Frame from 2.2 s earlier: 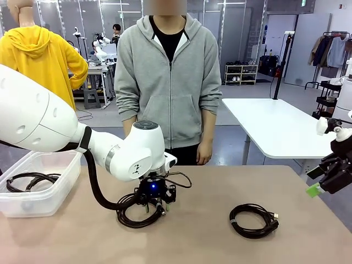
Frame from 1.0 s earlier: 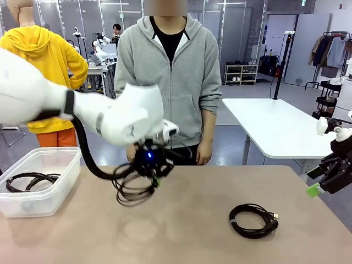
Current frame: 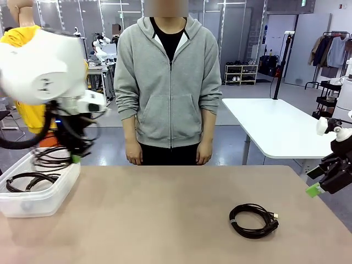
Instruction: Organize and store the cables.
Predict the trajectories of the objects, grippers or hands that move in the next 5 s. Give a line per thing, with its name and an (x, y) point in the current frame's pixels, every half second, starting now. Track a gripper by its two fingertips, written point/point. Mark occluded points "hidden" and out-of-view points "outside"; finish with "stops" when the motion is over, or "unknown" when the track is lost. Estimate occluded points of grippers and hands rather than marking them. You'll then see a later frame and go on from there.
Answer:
coiled black cable: (51, 157) (18, 164) (25, 175) (30, 179) stops
robot's left gripper: (74, 161)/(71, 160) (35, 169)/(31, 168) (52, 173)/(42, 172) (61, 169)/(40, 166) (63, 169)/(38, 166) (63, 169)/(38, 166) (63, 169)/(38, 166) (72, 154)/(47, 153) (53, 128)/(35, 131) (4, 131)/outside (11, 134)/(3, 129)
robot's right gripper: (310, 178)/(308, 193) (310, 178)/(308, 193) (310, 178)/(308, 193) (310, 178)/(308, 193) (310, 178)/(308, 193) (310, 178)/(308, 193) (310, 178)/(308, 193) (310, 178)/(308, 193) (310, 178)/(308, 193) (310, 178)/(308, 193) (299, 182)/(290, 193)

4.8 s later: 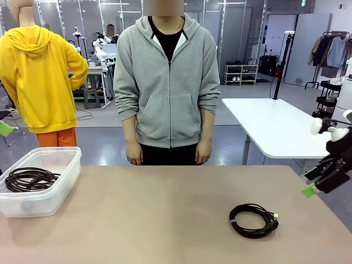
coiled black USB cable: (254, 221) (254, 221) (254, 221) (254, 221) (254, 221) (254, 221) (254, 221) (252, 219) (256, 207) (233, 200) (206, 197)
robot's right gripper: (308, 179)/(305, 193) (279, 187)/(261, 194) (256, 190)/(234, 194) (251, 207)/(226, 210) (248, 218)/(223, 221) (246, 220)/(222, 222) (240, 221)/(224, 222) (233, 223)/(228, 223) (235, 212)/(231, 212) (227, 192)/(222, 192) (183, 199)/(178, 200)

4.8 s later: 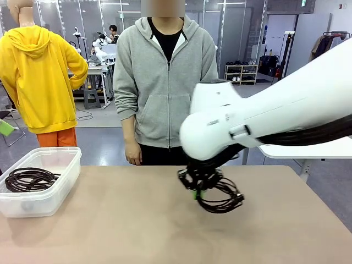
coiled black USB cable: (219, 195) (185, 200) (179, 207) (173, 214) (169, 218) stops
robot's left gripper: (10, 132)/(3, 127) (10, 132)/(3, 127) (10, 132)/(3, 127) (10, 132)/(3, 127) (10, 132)/(2, 127) (10, 132)/(2, 127) (10, 132)/(2, 127) (10, 132)/(2, 127) (10, 132)/(2, 127) (68, 163)/(60, 156) (126, 185)/(117, 175)
robot's right gripper: (198, 198)/(193, 198) (165, 203)/(161, 203) (152, 212)/(148, 212) (162, 211)/(141, 212) (177, 204)/(153, 205) (229, 180)/(209, 185) (308, 182)/(303, 196) (339, 184)/(345, 202) stops

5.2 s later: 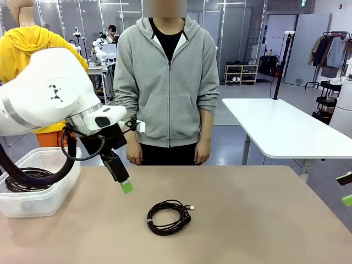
coiled black USB cable: (169, 218) (169, 218) (169, 218) (169, 218) (169, 218) (168, 218) (167, 218) (165, 215) (164, 204) (163, 192) (161, 182)
robot's left gripper: (129, 190)/(121, 179) (128, 187)/(119, 176) (152, 200)/(132, 193) (154, 207)/(128, 208) (157, 215)/(131, 217) (160, 219)/(134, 222) (148, 226)/(148, 226) (148, 224)/(146, 224) (148, 224)/(145, 224) (151, 212)/(149, 213) (140, 177)/(138, 177)

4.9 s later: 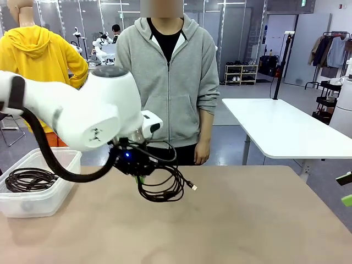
coiled black USB cable: (162, 183) (156, 177) (150, 171) (114, 161) (58, 149) (28, 150) (31, 175) stops
robot's left gripper: (144, 182)/(141, 182) (137, 172)/(135, 172) (136, 172)/(134, 172) (82, 149)/(80, 149) (3, 141)/outside (7, 155)/(4, 155) (22, 172)/(4, 176) (24, 165)/(2, 170) (29, 164)/outside stops

